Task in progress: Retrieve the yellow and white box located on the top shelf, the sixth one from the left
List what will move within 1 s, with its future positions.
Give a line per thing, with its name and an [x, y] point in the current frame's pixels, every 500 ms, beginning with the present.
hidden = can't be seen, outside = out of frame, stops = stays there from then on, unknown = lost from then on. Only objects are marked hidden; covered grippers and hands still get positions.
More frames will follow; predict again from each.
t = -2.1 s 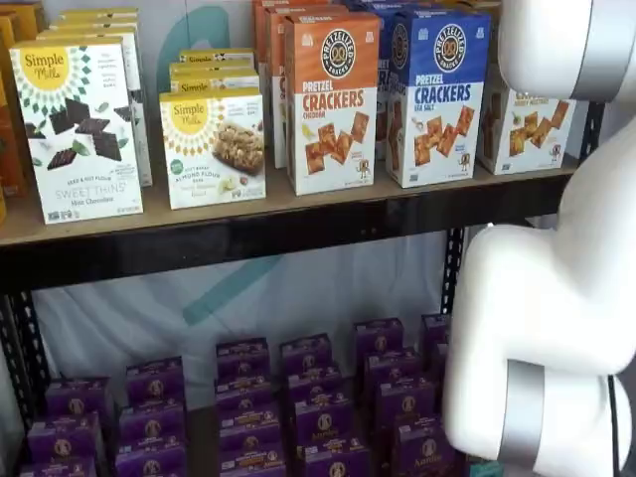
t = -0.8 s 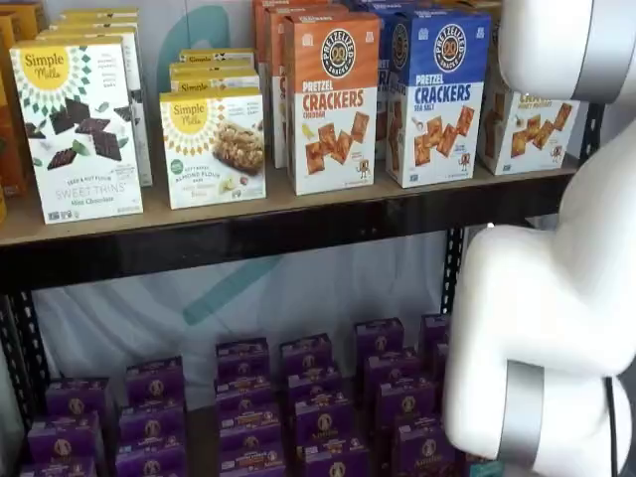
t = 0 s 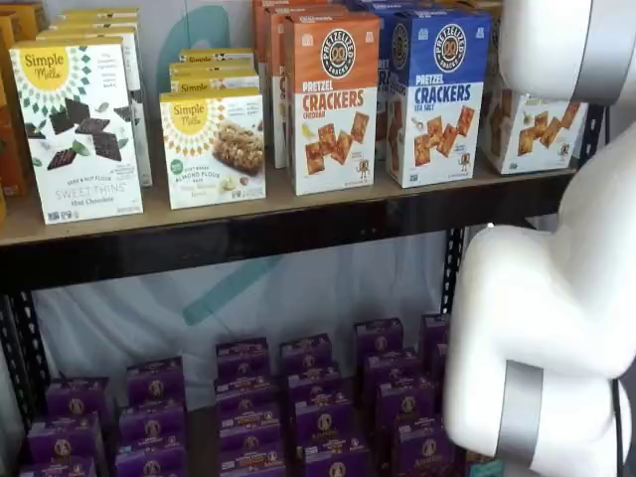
yellow and white pretzel crackers box: [539, 90] [556, 101] [570, 109]

